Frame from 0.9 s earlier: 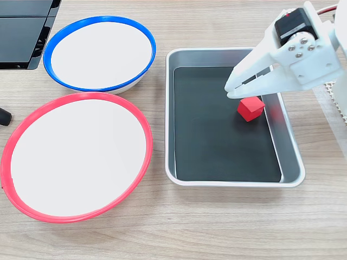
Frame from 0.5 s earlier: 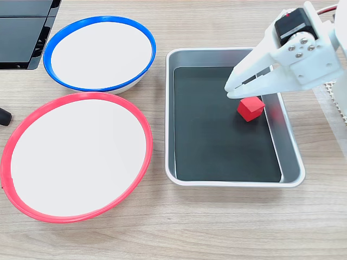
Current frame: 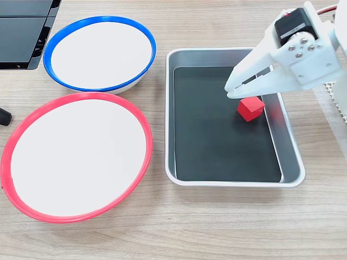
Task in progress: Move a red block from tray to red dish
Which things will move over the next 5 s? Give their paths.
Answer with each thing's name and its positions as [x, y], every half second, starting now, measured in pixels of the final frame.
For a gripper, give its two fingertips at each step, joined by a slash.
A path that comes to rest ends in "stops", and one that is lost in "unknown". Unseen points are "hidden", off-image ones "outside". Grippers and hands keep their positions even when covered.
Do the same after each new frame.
red block: [251, 108] [251, 108] [251, 108] [251, 108] [251, 108] [246, 105] [241, 102] [190, 121] [140, 140] [90, 159] [86, 166]
white robot gripper: [226, 90]/[228, 96] [227, 92]/[229, 98] [239, 9]/[241, 15] [249, 67]/[261, 86] [242, 81]/[267, 106] [237, 88]/[258, 111] [232, 95]/[249, 116] [185, 111]/[192, 130] [138, 127]/[135, 144] [91, 144]/[78, 158] outside

